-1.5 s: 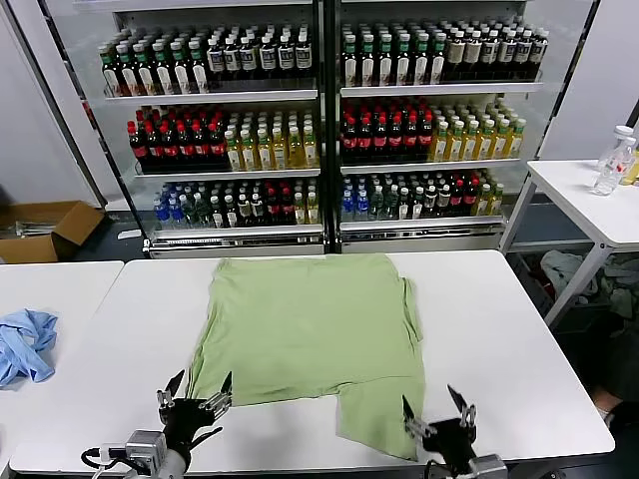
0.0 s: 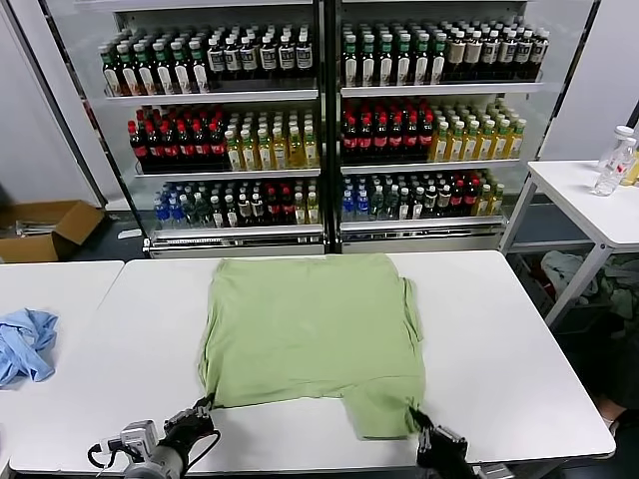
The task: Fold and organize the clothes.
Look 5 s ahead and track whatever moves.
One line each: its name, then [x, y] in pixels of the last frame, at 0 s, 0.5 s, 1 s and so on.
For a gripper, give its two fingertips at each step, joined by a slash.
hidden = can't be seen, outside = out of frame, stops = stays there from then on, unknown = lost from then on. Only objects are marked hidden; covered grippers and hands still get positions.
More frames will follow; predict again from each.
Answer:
light green shirt: [318, 334] [320, 329] [322, 324] [323, 324] [323, 324] [321, 321] [314, 309] [310, 302] [310, 302] [310, 302] [310, 308]
robot's left gripper: [211, 395]/[213, 395] [216, 351]/[218, 351] [207, 321]/[209, 321] [218, 332]/[220, 332] [225, 341]/[227, 341] [220, 335]/[222, 335] [212, 318]/[214, 318] [217, 305]/[220, 305] [197, 317]/[220, 315] [201, 336]/[220, 335] [213, 346]/[215, 346]
robot's right gripper: [417, 390]/[415, 390] [415, 340]/[413, 341] [409, 352]/[396, 354] [400, 416]/[366, 426] [391, 430]/[373, 435] [390, 398]/[387, 399] [398, 329]/[395, 329] [396, 296]/[390, 298] [425, 308]/[398, 314] [416, 335]/[396, 337] [410, 353]/[406, 353]

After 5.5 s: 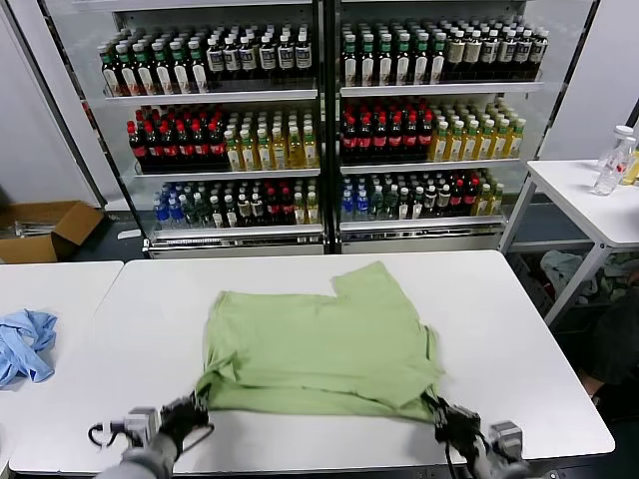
light green shirt: [324, 350] [326, 362] [326, 363] [326, 362] [326, 360] [324, 360] [323, 359] [322, 362] [322, 370] [321, 377] [305, 378]
robot's left gripper: [205, 388]/[208, 388] [175, 372]/[200, 373] [188, 317]/[225, 319] [212, 304]/[243, 308] [224, 310]/[236, 312] [230, 313]/[231, 313] [225, 296]/[227, 295] [225, 316]/[227, 316] [223, 340]/[233, 341] [203, 359]/[233, 363] [204, 368]/[212, 369]
robot's right gripper: [437, 402]/[431, 404] [468, 348]/[438, 353] [434, 285]/[400, 287] [404, 285]/[376, 287] [388, 293]/[379, 293] [382, 283]/[380, 283] [396, 267]/[394, 267] [417, 307]/[414, 307] [431, 346]/[418, 347] [445, 359]/[409, 362] [449, 358]/[410, 361]

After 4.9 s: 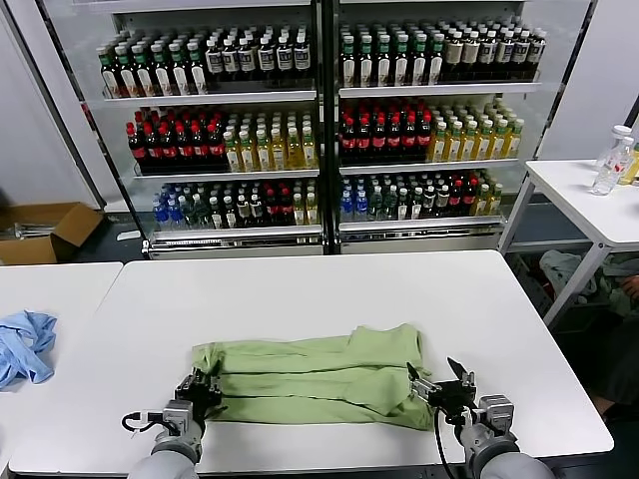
light green shirt: [315, 380] [265, 371] [235, 361] [255, 366] [263, 367] [263, 367] [258, 366] [248, 363] [238, 360] [131, 343] [141, 351]
robot's left gripper: [205, 368]/[218, 370] [163, 343]/[165, 343] [149, 306]/[151, 306] [253, 328]/[255, 327] [284, 329]/[303, 330] [208, 336]/[245, 335] [190, 353]/[224, 347] [219, 358]/[231, 354] [213, 343]/[215, 342] [88, 301]/[90, 300] [148, 332]/[151, 332]
robot's right gripper: [448, 359]/[409, 363] [450, 352]/[411, 356] [449, 348]/[410, 351] [449, 343]/[410, 347] [443, 341]/[404, 345] [437, 342]/[398, 346] [436, 342]/[398, 347] [437, 341]/[398, 346] [433, 343]/[394, 349] [424, 339]/[386, 345] [426, 339]/[387, 344]

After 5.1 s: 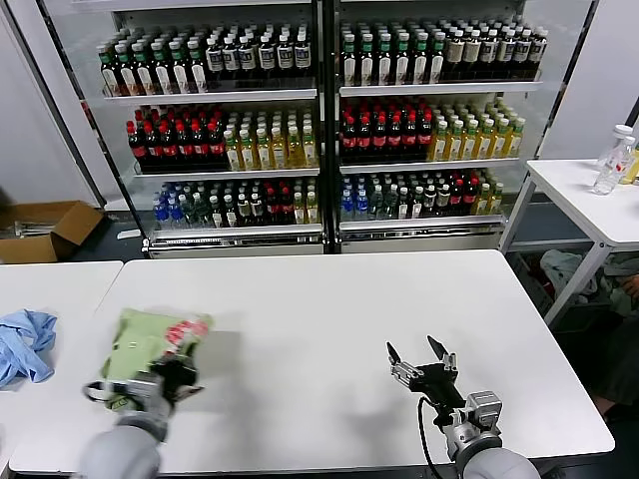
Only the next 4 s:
light green shirt: [150, 354] [222, 358] [238, 360] [239, 360] [252, 355] [326, 331] [346, 330] stops
robot's left gripper: [175, 337]/[178, 338] [278, 346]/[283, 347] [277, 327]/[307, 331] [170, 320]/[214, 315] [148, 320]/[194, 313] [164, 319]/[209, 314] [188, 316]/[231, 313] [201, 316]/[244, 315] [200, 322]/[243, 323]
robot's right gripper: [427, 339]/[388, 344] [426, 336]/[387, 341] [383, 331]/[346, 334] [309, 345]/[277, 344] [294, 349]/[283, 349] [363, 317]/[360, 318] [419, 292]/[400, 300] [464, 305]/[423, 313] [471, 318]/[427, 326]

